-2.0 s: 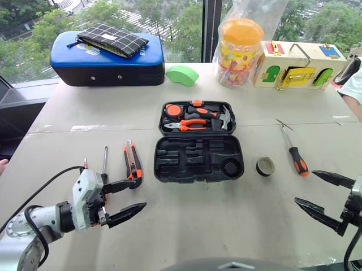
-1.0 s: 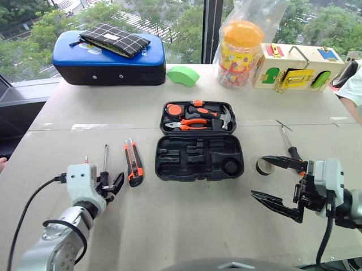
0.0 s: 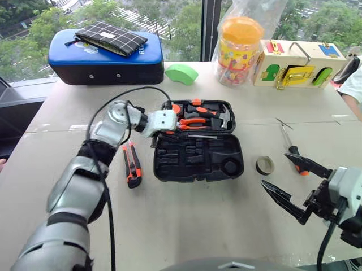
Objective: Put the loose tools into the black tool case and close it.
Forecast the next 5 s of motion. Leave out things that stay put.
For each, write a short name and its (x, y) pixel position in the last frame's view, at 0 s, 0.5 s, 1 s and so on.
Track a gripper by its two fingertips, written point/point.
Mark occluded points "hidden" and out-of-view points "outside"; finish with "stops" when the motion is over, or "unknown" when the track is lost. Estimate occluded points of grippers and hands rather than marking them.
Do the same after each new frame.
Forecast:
black tool case: (199, 143) (199, 141) (197, 139) (195, 135) (195, 137) (192, 136) (191, 136) (191, 136) (188, 136) stops
flathead screwdriver: (189, 135) (193, 139) (188, 135) (186, 134) (188, 136) (186, 135) (185, 136) (184, 136) (182, 136) stops
Phillips screwdriver: (294, 150) (294, 150) (293, 149) (294, 150) (294, 150) (291, 148) (269, 136) (212, 111) (199, 139) (197, 143) (195, 145)
black tape roll: (265, 165) (265, 164) (264, 164) (265, 164) (265, 165) (263, 164) (262, 163) (262, 164) (259, 163) stops
left gripper: (182, 134)/(182, 138) (190, 137)/(189, 141) (186, 134)/(184, 138) (186, 133)/(184, 136) (188, 133)/(187, 136) (192, 141)/(197, 153) (180, 161)/(193, 184) (155, 159)/(165, 182) (139, 167)/(152, 191) (137, 167)/(151, 190) (137, 166)/(153, 188)
right gripper: (284, 154)/(261, 181) (291, 159)/(266, 184) (292, 156)/(268, 183) (290, 155)/(264, 182) (286, 155)/(262, 180) (306, 151)/(285, 163) (283, 143)/(276, 151) (230, 120)/(228, 128) (215, 137)/(214, 145) (217, 135)/(215, 159) (199, 141)/(198, 145)

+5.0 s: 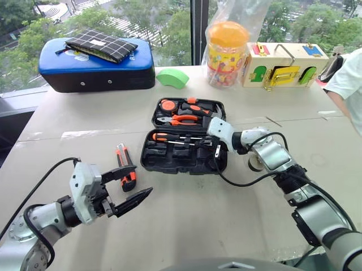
black tool case: (186, 137) (187, 137) (188, 136) (191, 136) (191, 135) (192, 135) (191, 135) (189, 135) (189, 135) (193, 134) (195, 134)
flathead screwdriver: (180, 137) (180, 137) (182, 136) (185, 135) (186, 135) (186, 135) (186, 134) (183, 134) (184, 135) (188, 134) (190, 134)
Phillips screwdriver: (195, 145) (196, 143) (198, 143) (201, 143) (201, 143) (202, 143) (201, 142) (199, 142) (199, 142) (202, 142) (205, 142)
orange voltage tester pen: hidden (79, 184) (80, 184) (116, 147) (167, 136) (177, 145) (175, 144) (174, 145) (173, 144) (175, 143) (177, 143)
orange and black utility knife: (126, 168) (127, 167) (128, 166) (131, 164) (131, 164) (131, 164) (131, 163) (129, 165) (131, 164) (134, 161) (139, 146)
black tape roll: (257, 163) (259, 163) (259, 163) (262, 164) (263, 164) (263, 164) (262, 163) (260, 162) (261, 162) (264, 163) (265, 164)
left gripper: (137, 166)/(153, 188) (82, 158)/(111, 158) (76, 180)/(95, 175) (116, 144)/(124, 145) (163, 132)/(165, 138) (172, 140)/(174, 148) (173, 136)/(175, 146) (180, 134)/(181, 137) (167, 150)/(171, 152) (130, 169)/(147, 165) (133, 158)/(147, 156)
right gripper: (199, 141)/(198, 145) (204, 135)/(202, 145) (216, 140)/(215, 170) (234, 141)/(229, 175) (259, 142)/(249, 175) (263, 146)/(249, 180) (264, 145)/(250, 178) (264, 144)/(250, 176) (260, 142)/(247, 174) (250, 138)/(242, 170) (248, 138)/(241, 171)

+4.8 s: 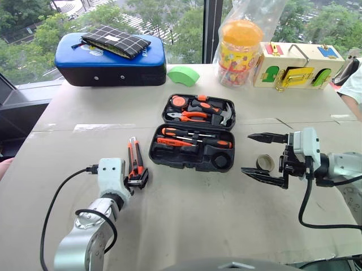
black tool case: (195, 134) (197, 134) (193, 134) (192, 134) (191, 134) (190, 135) (189, 135) (189, 135) (190, 136) (188, 136) (186, 135)
flathead screwdriver: (189, 134) (191, 133) (187, 134) (186, 134) (185, 134) (184, 135) (183, 135) (184, 135) (185, 136) (182, 135) (180, 135)
Phillips screwdriver: (204, 142) (206, 142) (202, 142) (201, 142) (201, 142) (200, 142) (199, 142) (199, 142) (200, 143) (198, 143) (196, 142)
orange voltage tester pen: (176, 143) (178, 142) (175, 143) (174, 143) (174, 144) (173, 144) (172, 144) (172, 145) (172, 145) (170, 145) (168, 145)
orange and black utility knife: (135, 160) (145, 125) (182, 148) (181, 153) (180, 159) (179, 159) (178, 159) (178, 159) (179, 160) (176, 160) (175, 160)
left gripper: (128, 173)/(147, 168) (140, 134)/(148, 137) (171, 140)/(169, 151) (174, 141)/(174, 150) (176, 142)/(179, 148) (178, 149)/(179, 153) (176, 147)/(177, 151) (176, 147)/(177, 150) (178, 148)/(179, 151) (180, 144)/(182, 153) (182, 162)/(184, 185)
right gripper: (247, 136)/(241, 169) (249, 142)/(242, 174) (268, 148)/(255, 181) (268, 148)/(254, 181) (268, 149)/(254, 181) (263, 150)/(250, 182) (259, 150)/(248, 182) (258, 150)/(246, 183) (257, 151)/(245, 184) (258, 150)/(245, 177) (258, 158)/(250, 170)

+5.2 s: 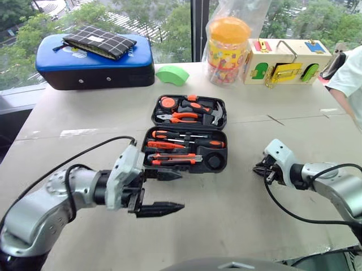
black tool case: (186, 135) (186, 135) (186, 135) (186, 135) (181, 136) (182, 138) (194, 144) (202, 142) (204, 140) (204, 139) (206, 131)
flathead screwdriver: (180, 135) (180, 135) (180, 135) (180, 135) (175, 136) (176, 140) (186, 148) (194, 150) (197, 148) (196, 147) (197, 144)
Phillips screwdriver: (196, 142) (196, 142) (196, 143) (196, 143) (191, 143) (192, 146) (202, 154) (210, 156) (212, 155) (212, 154) (214, 147)
orange voltage tester pen: (167, 145) (167, 145) (167, 146) (167, 146) (163, 146) (165, 151) (176, 162) (185, 163) (186, 160) (186, 158) (187, 149)
orange and black utility knife: (175, 160) (175, 160) (175, 160) (175, 160) (171, 161) (173, 165) (185, 176) (195, 177) (195, 175) (194, 173) (194, 158)
black tape roll: (261, 166) (215, 160) (214, 162) (214, 162) (210, 162) (213, 164) (227, 172) (237, 173) (237, 174) (236, 172) (239, 159)
left gripper: (183, 176)/(185, 206) (173, 171)/(180, 196) (149, 171)/(159, 191) (140, 169)/(152, 183) (151, 129)/(155, 136) (156, 114)/(157, 118) (160, 121)/(160, 124) (162, 121)/(163, 125) (163, 120)/(164, 123) (165, 119)/(165, 123) (170, 116)/(171, 119)
right gripper: (257, 164)/(253, 169) (213, 155)/(209, 162) (211, 158)/(209, 165) (209, 158)/(213, 177) (216, 127)/(217, 134) (216, 116)/(216, 119) (227, 118)/(227, 122) (236, 116)/(236, 120) (244, 119)/(244, 122) stops

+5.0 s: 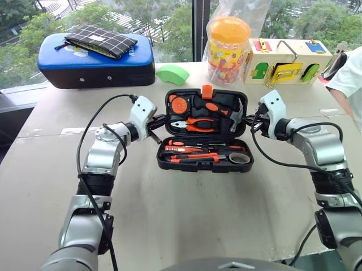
black tool case: (206, 131) (205, 134) (206, 144) (206, 166) (209, 172) (210, 171) (212, 168) (211, 166) (209, 165) stops
flathead screwdriver: (197, 144) (196, 145) (198, 151) (198, 169) (200, 172) (202, 170) (204, 167) (204, 164) (202, 164) stops
Phillips screwdriver: (214, 147) (213, 151) (215, 158) (215, 177) (218, 181) (219, 180) (220, 177) (219, 174) (218, 174) stops
orange voltage tester pen: (187, 149) (186, 152) (188, 164) (187, 185) (189, 187) (190, 184) (191, 181) (191, 176) (189, 176) stops
orange and black utility knife: (194, 158) (192, 163) (197, 179) (197, 203) (199, 205) (198, 203) (200, 200) (197, 194) (195, 194) stops
black tape roll: (239, 159) (238, 165) (240, 178) (244, 200) (246, 205) (244, 207) (246, 203) (242, 202) (241, 201) stops
left gripper: (170, 116)/(171, 119) (170, 116)/(170, 119) (170, 120)/(170, 123) (168, 138)/(169, 142) (170, 141)/(171, 143) (173, 139)/(184, 146) (174, 135)/(188, 144) (180, 117)/(183, 120) (184, 128)/(187, 130) (189, 138)/(191, 141) (188, 138)/(191, 141)
right gripper: (243, 117)/(243, 121) (243, 119)/(243, 122) (244, 119)/(244, 123) (243, 134)/(243, 138) (240, 143)/(240, 146) (243, 144)/(241, 148) (256, 128)/(248, 138) (232, 116)/(228, 120) (225, 112)/(223, 116) (217, 108)/(218, 113) (215, 115)/(217, 119)

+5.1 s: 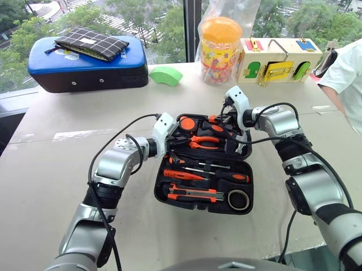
left gripper: (188, 138)/(191, 141) (188, 138)/(191, 141) (188, 138)/(190, 141) (188, 138)/(190, 141) (188, 138)/(190, 141) (186, 138)/(188, 141) (186, 138)/(188, 141) (187, 139)/(189, 142) (187, 139)/(189, 142) (187, 139)/(189, 142) (185, 131)/(192, 134)
right gripper: (215, 117)/(217, 120) (218, 120)/(221, 124) (218, 119)/(220, 123) (216, 115)/(218, 120) (214, 117)/(216, 121) (213, 117)/(214, 121) (211, 117)/(213, 121) (202, 98)/(203, 101) (204, 119)/(206, 122) (209, 106)/(210, 111) (230, 113)/(224, 125)

